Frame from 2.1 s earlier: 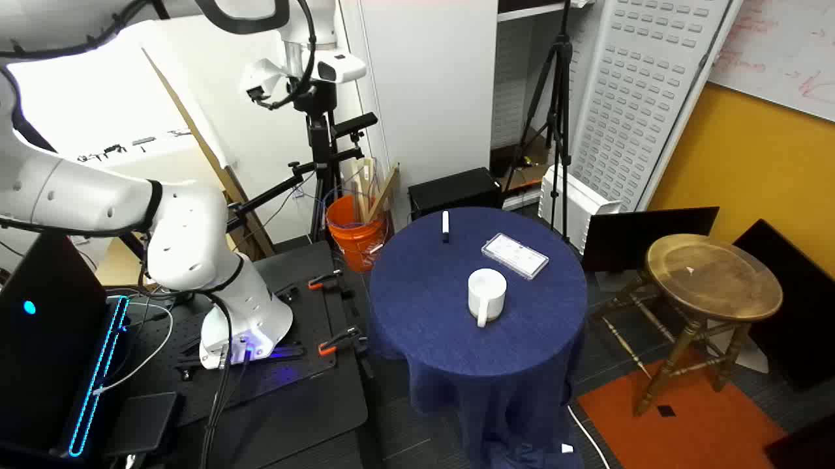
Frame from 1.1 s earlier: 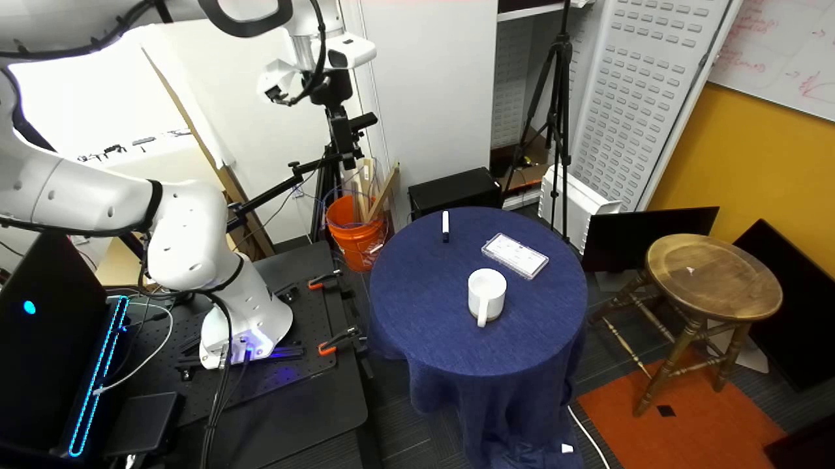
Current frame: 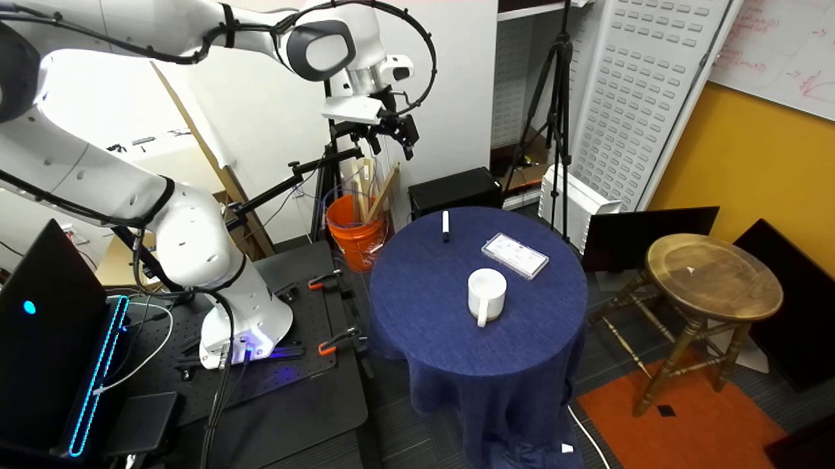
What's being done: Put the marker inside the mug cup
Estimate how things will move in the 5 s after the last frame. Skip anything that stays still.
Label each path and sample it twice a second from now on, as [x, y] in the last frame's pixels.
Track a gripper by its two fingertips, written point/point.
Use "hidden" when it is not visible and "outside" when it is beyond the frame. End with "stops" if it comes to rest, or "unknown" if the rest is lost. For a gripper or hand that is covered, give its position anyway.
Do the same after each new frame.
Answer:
gripper: [410, 157]/[380, 153] [414, 160]/[383, 157] [416, 162]/[384, 160] [430, 174]/[399, 174] [439, 183]/[410, 183] [451, 189]/[423, 188] [455, 203]/[428, 201] [456, 208]/[429, 206] [455, 212]/[428, 210] [452, 219]/[426, 216] [456, 222]/[430, 221]

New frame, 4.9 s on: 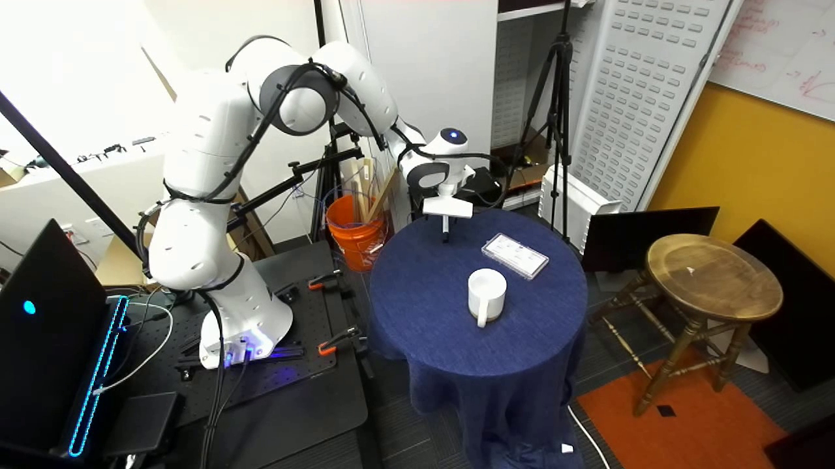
gripper: [455, 222]/[429, 220] [459, 224]/[434, 223] [453, 226]/[442, 226] [451, 226]/[445, 226] [450, 222]/[444, 221] [452, 210]/[447, 209] [461, 203]/[455, 202] [464, 210]/[458, 208] [446, 216]/[440, 213] [446, 216]/[440, 213] [457, 215]/[452, 212]

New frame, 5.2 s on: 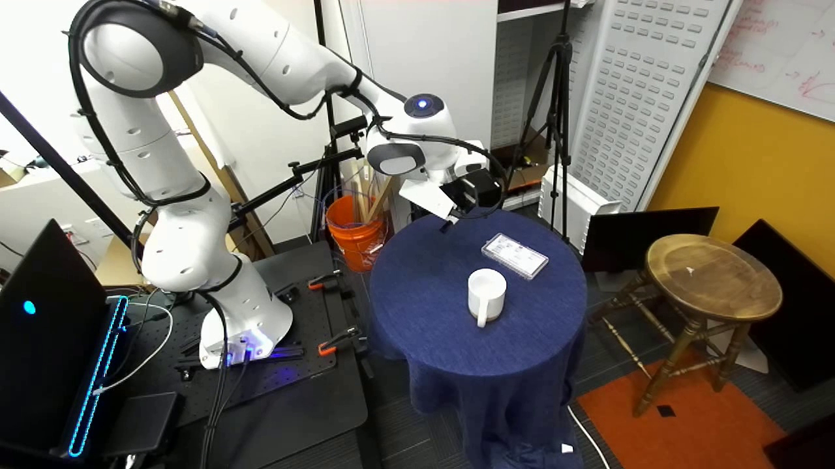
white marker with black cap: [454, 218] [466, 221] [471, 236] [461, 249] [454, 254] [461, 253] [467, 253] [471, 253] [474, 253] [479, 257] [483, 261]
gripper: [465, 215]/[459, 212] [477, 216]/[471, 213] [479, 236]/[474, 233] [468, 251]/[463, 248] [459, 257]/[453, 256] [471, 255]/[464, 255] [473, 256]/[466, 256] [482, 253]/[473, 254] [484, 255]/[475, 256] [485, 263]/[476, 264] [490, 266]/[481, 266]

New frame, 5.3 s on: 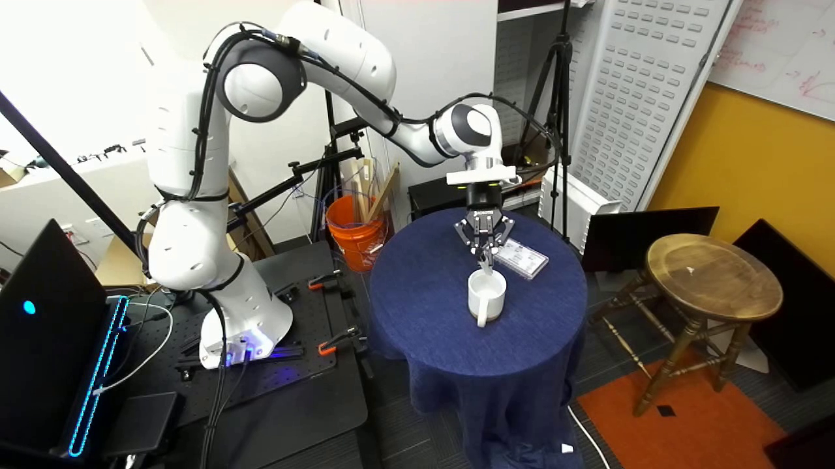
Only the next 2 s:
white marker with black cap: [485, 263] [484, 286] [493, 290] stops
gripper: [490, 266]/[481, 266] [495, 266]/[475, 266] [508, 258]/[468, 258] [505, 239]/[465, 239] [498, 214]/[461, 212]

